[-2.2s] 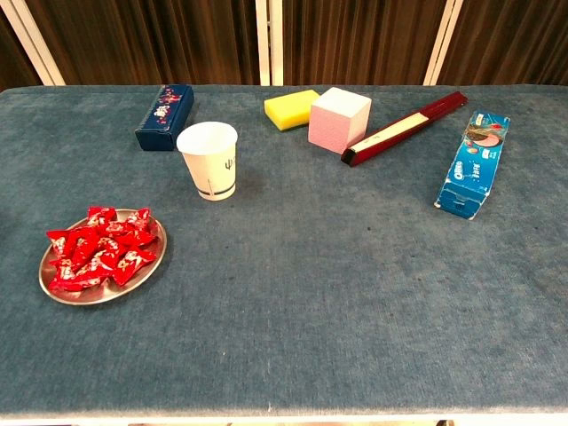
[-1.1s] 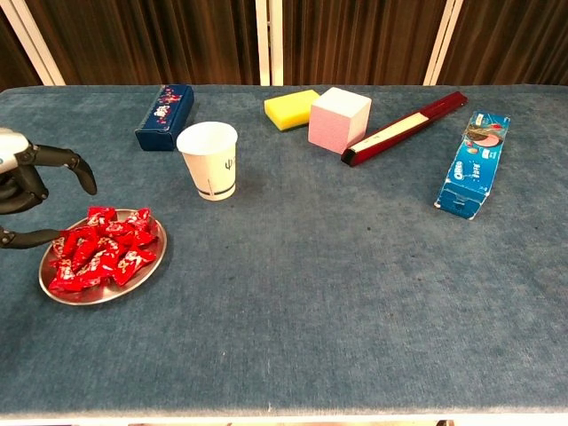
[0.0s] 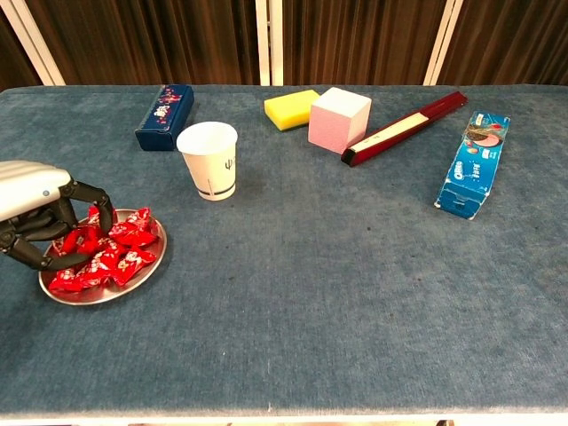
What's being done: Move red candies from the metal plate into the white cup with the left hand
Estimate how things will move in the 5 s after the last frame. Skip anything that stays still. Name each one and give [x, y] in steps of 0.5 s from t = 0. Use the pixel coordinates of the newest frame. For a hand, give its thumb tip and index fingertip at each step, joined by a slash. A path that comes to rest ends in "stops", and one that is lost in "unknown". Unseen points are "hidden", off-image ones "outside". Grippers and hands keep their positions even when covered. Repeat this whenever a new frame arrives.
red wrapped candy: [87, 245] [85, 240] [109, 192] [167, 123] [196, 120] hidden hidden hidden hidden hidden hidden
red wrapped candy: [121, 231] [119, 231] [118, 231] [118, 231] [118, 231] [118, 231] [118, 231] [118, 231] [120, 231] [135, 170] [180, 113]
red wrapped candy: [101, 218] [108, 214] [109, 211] [108, 211] [108, 211] [108, 211] [108, 211] [108, 212] [109, 217] [112, 220] [113, 220]
left robot hand: [89, 256]/[106, 232] [87, 238]/[98, 232] [112, 177]/[120, 184] [170, 108]/[177, 116] [193, 110]/[201, 107] [160, 127]/[175, 97] [101, 193]/[125, 153] [104, 242]/[126, 210] [109, 236]/[119, 222] [126, 169]/[132, 163] [173, 111]/[178, 105]

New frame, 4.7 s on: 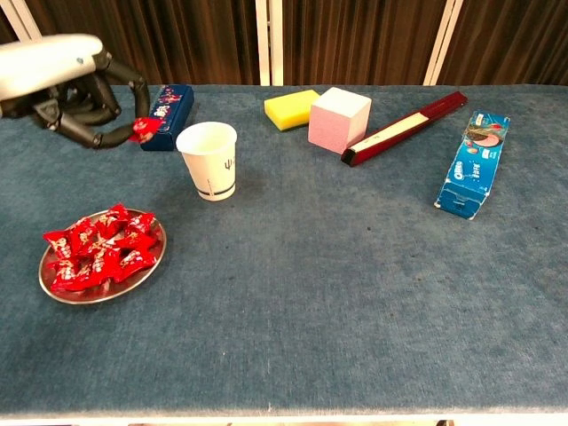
red wrapped candy: [145, 130] [204, 101] hidden hidden hidden hidden hidden hidden hidden hidden hidden
red wrapped candy: [82, 235] [82, 235] [82, 235] [82, 235] [84, 235] [89, 241] [89, 240] [87, 236] [99, 207] [179, 104] [206, 120]
red wrapped candy: [105, 246] [105, 246] [105, 246] [105, 246] [105, 246] [108, 247] [110, 243] [113, 238] [115, 225] [122, 230] [122, 230]
red wrapped candy: [59, 244] [59, 244] [59, 244] [59, 244] [61, 245] [61, 243] [61, 244] [61, 244] [75, 247] stops
left robot hand: [136, 128]/[142, 122] [197, 99]/[201, 94] [171, 134]/[182, 119] [92, 167]/[110, 139] [76, 220]/[94, 192] [80, 247]/[97, 219] [85, 254]/[101, 228] [89, 248]/[98, 232] [98, 215]/[107, 204] [176, 110]/[183, 98] [198, 124]/[207, 108]

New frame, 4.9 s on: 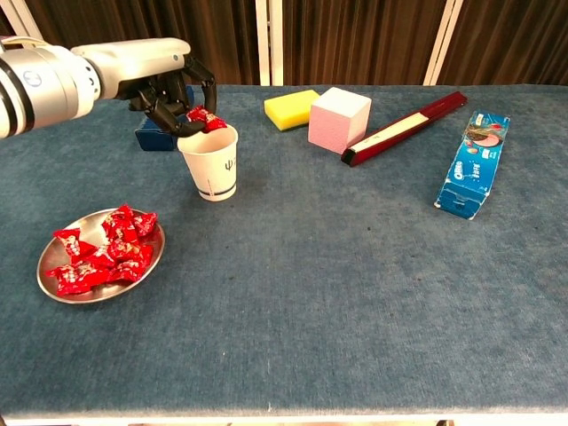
red wrapped candy: [122, 230] [122, 230] [123, 230] [123, 230] [123, 229] [135, 189] [169, 125] [195, 115] hidden hidden hidden
left robot hand: [204, 125]/[210, 114] [176, 120]/[193, 88] [141, 190]/[162, 161] [119, 236]/[139, 210] [119, 236]/[131, 217] [133, 189]/[137, 174] [166, 122]/[168, 108] [181, 116]/[188, 96] [137, 155]/[154, 126] [122, 218]/[142, 191] [132, 240]/[146, 219]

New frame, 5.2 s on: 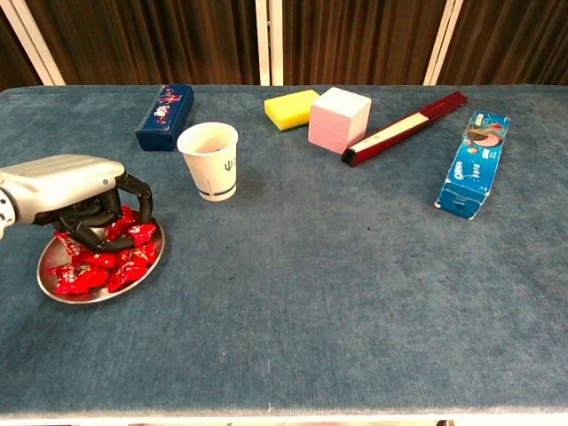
red wrapped candy: [140, 234] [135, 167] [182, 122] [208, 140] [212, 146] stops
red wrapped candy: [121, 222] [122, 223] [122, 223] [122, 223] [122, 223] [122, 223] [122, 223] [116, 230] [105, 212] [151, 151] [200, 133]
left robot hand: [133, 241]/[144, 224] [129, 173]/[138, 157] [176, 126]/[182, 111] [194, 132]/[206, 107] [131, 153]/[145, 124] [113, 214]/[125, 185] [116, 232]/[129, 205] [119, 241]/[127, 217] [117, 217]/[120, 206] [163, 155]/[165, 149] [210, 123]/[215, 119]

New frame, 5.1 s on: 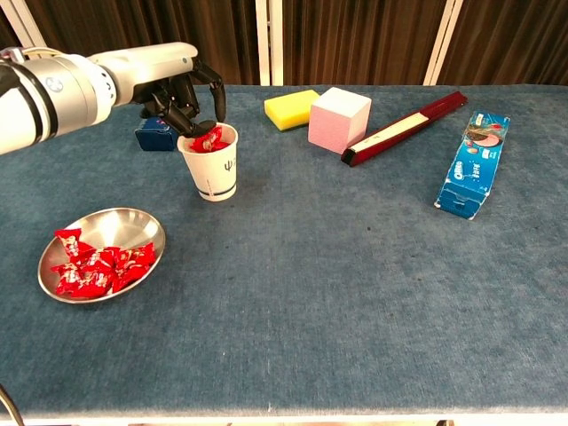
red wrapped candy: [75, 245] [75, 245] [75, 245] [75, 245] [74, 245] [79, 240] [121, 195] [196, 119] [210, 137] [216, 141] [216, 141]
red wrapped candy: [67, 278] [67, 278] [67, 278] [67, 278] [67, 278] [70, 276] [78, 271] stops
left robot hand: [215, 124]/[221, 121] [186, 115]/[202, 80] [81, 193]/[115, 162] [56, 238]/[90, 207] [65, 258]/[89, 233] [74, 248]/[87, 235] [117, 200]/[125, 189] [192, 123]/[201, 111] [193, 130]/[209, 114] [141, 156]/[163, 128] [93, 225]/[120, 194]

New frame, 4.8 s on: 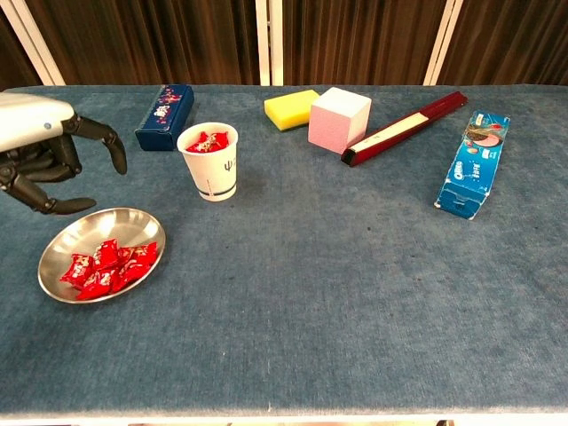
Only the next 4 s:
red wrapped candy: [78, 270] [78, 270] [80, 270] [78, 270] [84, 248] [147, 163] [190, 125] [198, 141] [201, 143]
left robot hand: [96, 202]/[122, 173] [87, 255]/[114, 223] [66, 280]/[91, 252] [69, 278]/[89, 260] [74, 255]/[89, 241] [140, 168]/[150, 155] [182, 124]/[192, 112] [164, 124]/[181, 100] outside

